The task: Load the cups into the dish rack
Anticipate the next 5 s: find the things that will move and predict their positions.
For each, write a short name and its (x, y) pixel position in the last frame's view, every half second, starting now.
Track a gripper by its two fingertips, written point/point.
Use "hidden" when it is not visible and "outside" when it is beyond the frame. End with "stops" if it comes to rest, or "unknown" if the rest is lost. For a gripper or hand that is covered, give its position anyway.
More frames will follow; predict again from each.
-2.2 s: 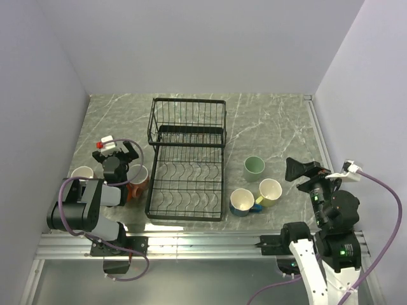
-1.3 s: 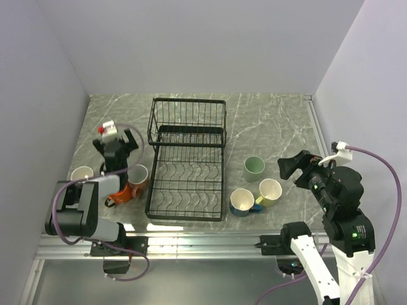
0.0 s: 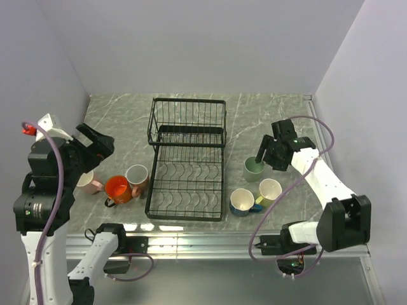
green cup: (254, 168) (254, 161) (262, 107) (236, 97) (218, 97) (209, 107) (197, 121) (184, 154) (180, 180) (180, 181) (175, 182)
robot's left gripper: (91, 153)/(112, 137) (90, 161)/(112, 145) (66, 150)/(88, 131) (125, 102)/(135, 92) (168, 93)/(174, 88) (196, 105)/(207, 99) (197, 111)/(205, 107) (161, 144)/(173, 142) (166, 180)/(184, 178) (170, 175)/(187, 173) (166, 176)/(183, 173)
robot's right gripper: (258, 162)/(272, 168) (261, 168)/(262, 168) (271, 120)/(271, 120) (243, 87)/(243, 87) (221, 102)/(221, 102) (212, 112)/(212, 112) (208, 119)/(208, 119) (227, 133)/(234, 139) (236, 149)/(245, 153) (239, 157)/(248, 161) (242, 166)/(251, 169)

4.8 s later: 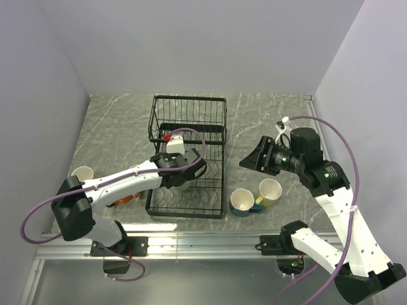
green cup: (181, 180) (169, 184) (162, 195) stops
blue mug: (242, 203) (242, 203) (242, 203) (242, 203) (242, 203) (240, 202) (239, 201) (221, 183) (202, 166) (203, 160) (203, 158)
robot's left gripper: (169, 175)/(186, 172) (158, 182)/(175, 178) (147, 193)/(168, 187) (149, 184)/(173, 177) (147, 177)/(171, 169) (148, 177)/(171, 169) (151, 174)/(175, 166) (173, 149)/(194, 146) (182, 155)/(194, 160) (189, 157)/(198, 164) (199, 159)/(206, 165)
robot's right gripper: (241, 163)/(250, 166) (243, 168)/(253, 171) (243, 174)/(253, 177) (247, 183)/(258, 185) (243, 195)/(254, 197) (244, 198)/(251, 199) (248, 200)/(248, 200) (235, 171)/(235, 171) (212, 166)/(212, 166) (212, 162)/(212, 162) (210, 160)/(210, 160)

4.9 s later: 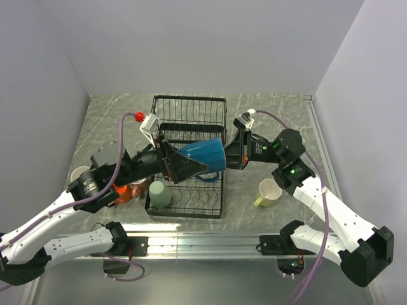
blue mug: (203, 158) (204, 162) (206, 164) (210, 164) (207, 165) (199, 175) (189, 183) (176, 182) (170, 182) stops
robot's left gripper: (200, 159)/(207, 164) (196, 162)/(205, 167) (193, 157)/(201, 161) (195, 156)/(203, 160) (194, 157)/(206, 159) (175, 163)/(193, 162) (177, 176)/(196, 177) (166, 174)/(185, 172) (159, 173)/(178, 167) (152, 175)/(174, 168) (150, 163)/(174, 153)
robot's right gripper: (210, 160)/(210, 160) (210, 165)/(210, 165) (211, 166)/(211, 166) (212, 166)/(212, 167) (212, 170)/(213, 177) (224, 176)/(230, 181) (234, 179)/(243, 183) (235, 181)/(243, 185) (235, 184)/(244, 187) (237, 184)/(246, 187) (254, 180)/(266, 184)

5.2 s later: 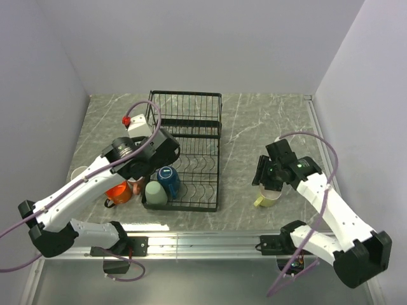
yellow mug: (269, 193) (268, 193) (254, 166) (239, 155) (229, 155) (226, 153) (213, 156) (196, 161) hidden hidden hidden
robot's left gripper: (144, 164)/(168, 154) (142, 167)/(166, 158) (173, 156)/(196, 152) (216, 164)/(230, 163) (229, 170)/(235, 167) (231, 171)/(231, 170) (212, 167)/(214, 166) (199, 181)/(201, 180) (194, 180)/(196, 179) (187, 170)/(190, 169) (180, 165)/(192, 160)
robot's right gripper: (254, 184)/(265, 187) (256, 190)/(258, 190) (253, 172)/(253, 172) (238, 152)/(239, 152) (232, 151)/(233, 151) (233, 155)/(233, 155) (240, 167)/(244, 165) (253, 176)/(260, 172) (254, 179)/(263, 177) (253, 180)/(262, 178) (250, 179)/(259, 177)

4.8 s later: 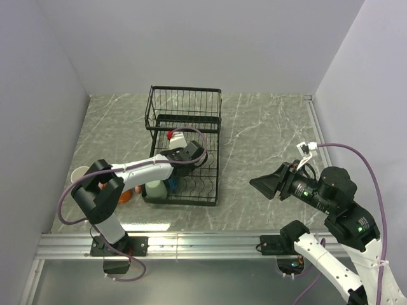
green cup: (156, 187) (154, 184) (154, 183) (156, 185) (156, 189) (159, 180) (164, 172) stops
blue mug: (169, 177) (169, 172) (169, 172) (173, 175) (174, 180) (177, 172) (182, 164) stops
yellow mug: hidden (174, 147) (174, 147) (183, 151) (181, 154) (184, 149) (189, 144) stops
black wire dish rack: (183, 144) (183, 142) (183, 141) (195, 149) (201, 156) (206, 153) (208, 147) stops
robot's left gripper: (184, 165)/(187, 164) (180, 164)/(195, 159) (181, 165)/(199, 161) (181, 177)/(200, 177) (179, 183)/(200, 184) (190, 185)/(208, 187) (202, 182)/(222, 183) (205, 193)/(226, 194) (199, 193)/(222, 195) (146, 176)/(166, 167) (127, 175)/(143, 165)
robot's right gripper: (250, 179)/(259, 177) (250, 179)/(259, 176) (252, 180)/(262, 177) (253, 182)/(263, 179) (248, 184)/(258, 181) (248, 184)/(257, 181) (249, 184)/(259, 182) (249, 184)/(259, 181) (244, 179)/(254, 177) (240, 180)/(250, 178) (245, 184)/(254, 182)

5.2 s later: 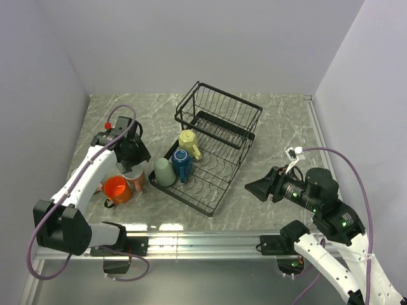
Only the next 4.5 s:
salmon floral mug: (134, 176) (133, 176) (131, 167) (138, 134) (172, 130) (175, 136) (174, 149) (189, 155) (211, 169) hidden
robot's left gripper: (132, 170)/(147, 161) (140, 169)/(144, 167) (138, 162)/(138, 162) (141, 121)/(141, 121) (167, 124)/(167, 124) (163, 128)/(163, 128) (161, 145)/(161, 145) (161, 150)/(158, 148) (139, 162)/(154, 151) (125, 175)/(145, 164)
robot's right gripper: (245, 185)/(254, 183) (245, 184)/(255, 183) (244, 184)/(254, 182) (237, 175)/(244, 173) (226, 165)/(228, 166) (196, 158)/(203, 157) (173, 162)/(184, 159) (173, 168)/(174, 168) (207, 185)/(210, 185) (207, 190)/(210, 190)

